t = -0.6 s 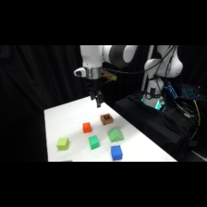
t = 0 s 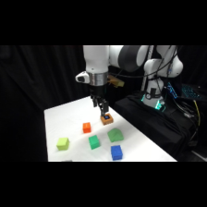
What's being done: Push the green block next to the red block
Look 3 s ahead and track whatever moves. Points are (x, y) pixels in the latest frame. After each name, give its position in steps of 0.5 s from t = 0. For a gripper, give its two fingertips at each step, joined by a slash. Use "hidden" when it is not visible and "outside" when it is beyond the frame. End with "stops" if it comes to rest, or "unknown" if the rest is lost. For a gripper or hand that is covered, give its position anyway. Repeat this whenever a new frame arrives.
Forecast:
green block: (94, 142) (94, 142) (94, 142) (94, 142) (92, 138) (90, 135) (89, 132)
robot gripper: (95, 107)/(103, 116) (96, 124)/(102, 131) (97, 142)/(101, 147) (98, 158)/(100, 161) (95, 152)/(96, 154) (91, 145)/(93, 147) (89, 141)/(90, 143)

